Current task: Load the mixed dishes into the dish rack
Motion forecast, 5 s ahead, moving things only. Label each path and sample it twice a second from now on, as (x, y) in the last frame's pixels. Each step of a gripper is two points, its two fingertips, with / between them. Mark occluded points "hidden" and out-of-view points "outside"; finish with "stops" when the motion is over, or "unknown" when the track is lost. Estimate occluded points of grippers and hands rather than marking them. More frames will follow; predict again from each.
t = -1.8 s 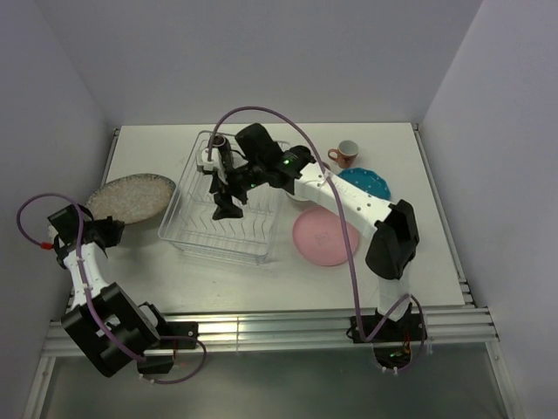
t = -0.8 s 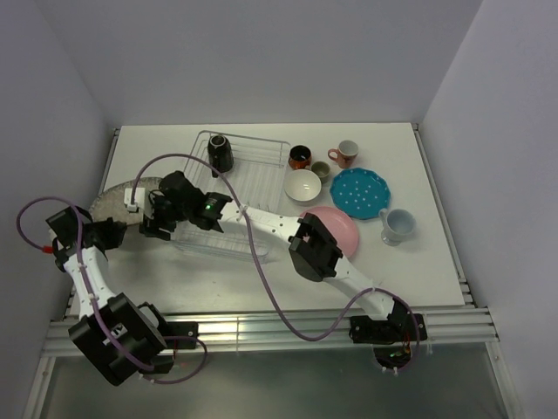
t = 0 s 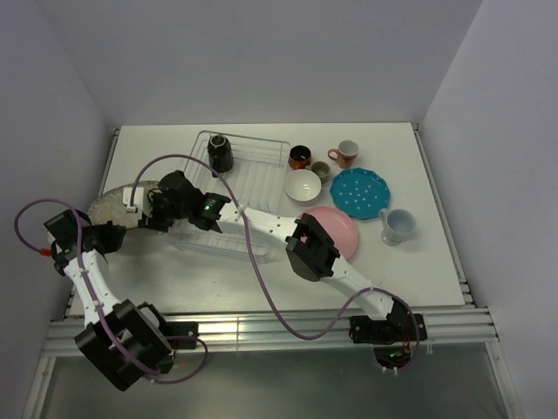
speckled grey plate: (130, 205) (129, 206) (128, 207) (131, 205) (133, 204) (133, 203) (129, 203) (122, 198) (116, 180) (130, 149) (159, 156)
robot's left gripper: (123, 229)/(122, 228) (122, 229)/(122, 228) (122, 228)/(122, 227) (123, 229)/(122, 212) (127, 231)/(127, 214) (126, 221)/(126, 217) (122, 220)/(122, 216) (114, 217)/(114, 213) (103, 197)/(104, 193) (111, 161)/(114, 158) (143, 157)/(147, 156)
robot's right gripper: (143, 228)/(143, 210) (141, 230)/(141, 217) (140, 229)/(140, 226) (141, 228)/(141, 226) (141, 228)/(141, 226) (142, 229)/(142, 226) (145, 244)/(145, 216) (136, 233)/(136, 199) (180, 245)/(175, 210) (268, 225)/(269, 191) (306, 224)/(313, 196)

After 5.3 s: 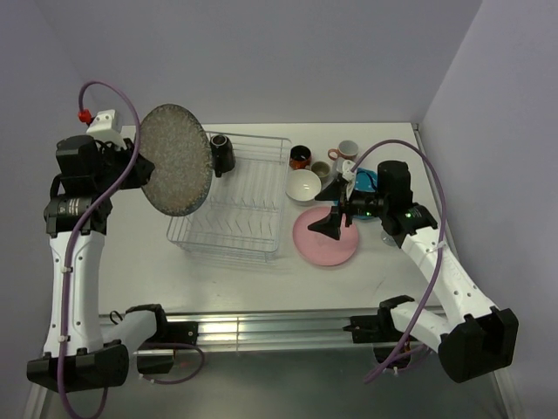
speckled grey plate: (175, 160) (174, 180) (178, 178) (176, 177) (174, 178) (173, 179) (175, 184) (182, 192) stops
robot's left gripper: (147, 164)/(152, 164) (150, 180)/(155, 180) (153, 178)/(158, 178) (152, 177)/(157, 177) (149, 176)/(154, 176) (147, 175)/(152, 175) (155, 184)/(160, 184) (161, 191)/(165, 191) (159, 182)/(167, 183) (154, 177)/(169, 178) (139, 173)/(167, 173)

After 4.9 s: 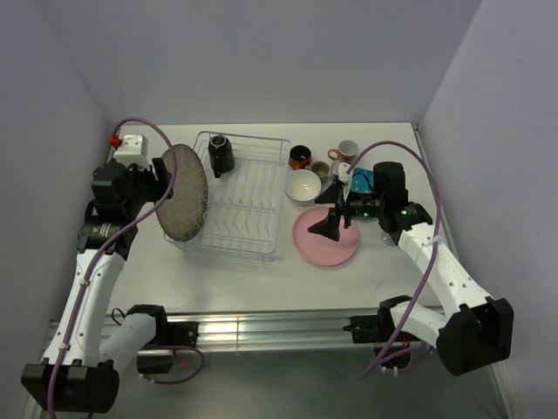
robot's left gripper: (146, 175)/(170, 175) (116, 172)/(153, 169) (129, 205)/(164, 207) (137, 206)/(170, 210) (143, 205)/(176, 209) (146, 205)/(179, 211) (147, 205)/(179, 210) (147, 205)/(180, 210) (156, 204)/(187, 213) (175, 197)/(199, 209) (240, 195)/(251, 198)
robot's right gripper: (308, 228)/(315, 201) (313, 223)/(322, 198) (343, 192)/(363, 178) (360, 195)/(380, 181) (363, 191)/(384, 185) (365, 141)/(390, 149) (360, 144)/(371, 151) (353, 152)/(362, 157) (354, 157)/(356, 158) (364, 158)/(366, 159) (365, 151)/(367, 151)

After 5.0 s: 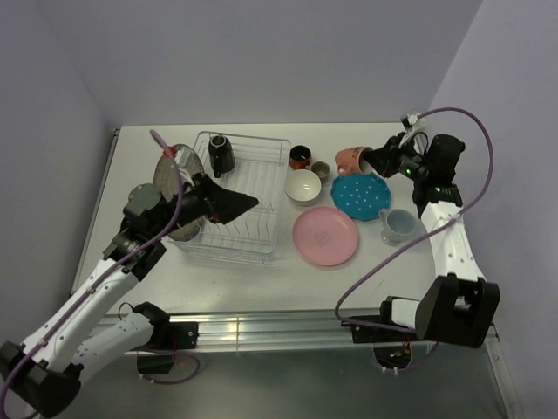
salmon patterned mug: (353, 161) (339, 185) (353, 167) (344, 172) (337, 171) (328, 175) (328, 175) (325, 175) (311, 169) (295, 156) (276, 144)
robot's left gripper: (247, 195)/(258, 199) (300, 200)/(308, 197) (311, 179)/(315, 173) (316, 174)/(316, 165) (322, 175)/(321, 158) (325, 174)/(323, 155) (326, 171)/(324, 160) (324, 172)/(322, 161) (306, 161)/(305, 151) (288, 154)/(293, 145) (263, 133)/(278, 128)
robot's right gripper: (364, 153)/(365, 153) (347, 170)/(349, 168) (368, 153)/(370, 150) (355, 158)/(357, 157) (347, 160)/(349, 159) (339, 163)/(341, 161) (339, 161)/(341, 159) (335, 167)/(349, 151) (330, 175)/(350, 152) (328, 188)/(346, 162) (338, 201)/(352, 177)

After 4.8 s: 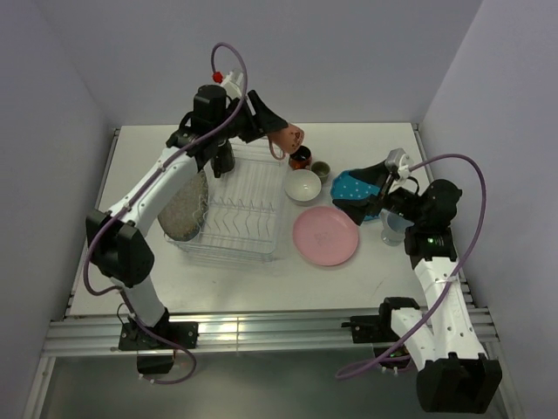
salmon patterned mug: (285, 138) (257, 155) (246, 158) stops
robot's left gripper: (273, 130)/(286, 124) (245, 147)/(261, 146) (236, 150)/(253, 151) (239, 146)/(255, 148) (238, 147)/(254, 150) (238, 150)/(253, 153) (233, 147)/(259, 151) (235, 131)/(262, 134) (216, 135)/(246, 138) (224, 181)/(247, 190) (223, 180)/(247, 189)
robot's right gripper: (334, 198)/(349, 172) (339, 208)/(351, 189) (350, 209)/(363, 192) (351, 208)/(363, 191) (351, 208)/(363, 191) (351, 208)/(363, 191) (353, 207)/(365, 190) (354, 207)/(367, 190) (359, 198)/(372, 190) (330, 162)/(342, 161) (325, 173)/(334, 171)

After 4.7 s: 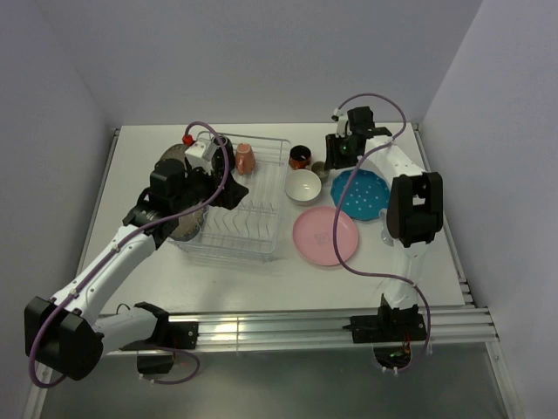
small olive cup: (319, 172) (321, 172) (323, 172) (344, 154) (348, 156) (335, 173) (326, 181) (322, 182) (324, 176) (324, 174) (312, 172)
robot's left gripper: (223, 181)/(247, 189) (222, 180)/(246, 189) (221, 178)/(245, 187) (235, 176)/(254, 186) (297, 180)/(307, 195) (321, 172)/(333, 192) (319, 166)/(330, 190) (321, 166)/(330, 191) (321, 166)/(331, 191) (325, 168)/(332, 185) (311, 168)/(319, 184)
robot's right gripper: (325, 169)/(335, 168) (326, 169)/(334, 169) (329, 175)/(331, 174) (344, 162)/(346, 162) (341, 167)/(341, 167) (330, 171)/(330, 171) (322, 181)/(322, 181) (318, 180)/(318, 180) (318, 175)/(318, 176) (318, 174)/(318, 175) (317, 181)/(318, 180)

